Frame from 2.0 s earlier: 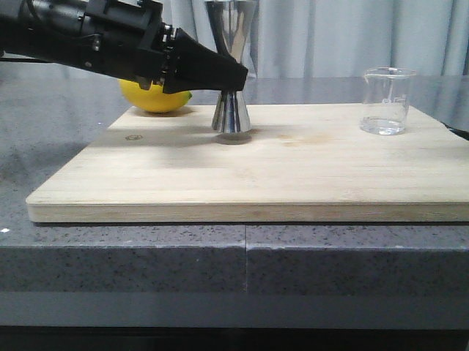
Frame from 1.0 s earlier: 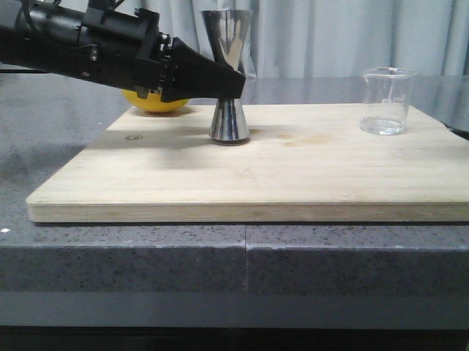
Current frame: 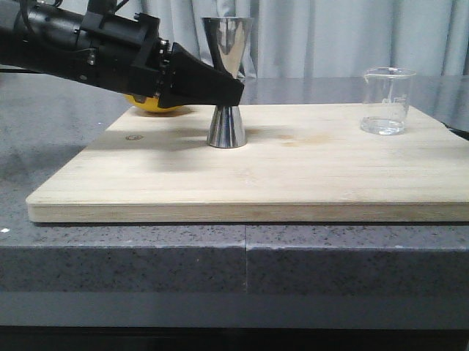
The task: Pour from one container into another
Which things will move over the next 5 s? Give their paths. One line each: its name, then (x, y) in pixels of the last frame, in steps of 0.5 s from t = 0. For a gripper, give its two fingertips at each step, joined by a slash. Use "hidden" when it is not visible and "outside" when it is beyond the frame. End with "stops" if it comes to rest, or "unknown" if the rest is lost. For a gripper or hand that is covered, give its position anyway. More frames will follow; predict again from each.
robot's left gripper: (238, 93)/(239, 95) (238, 94)/(239, 96) (237, 96)/(239, 99) (237, 98)/(238, 100) (237, 99)/(238, 102) (235, 103)/(237, 111) (215, 99)/(217, 107) (171, 53)/(171, 58) outside outside outside

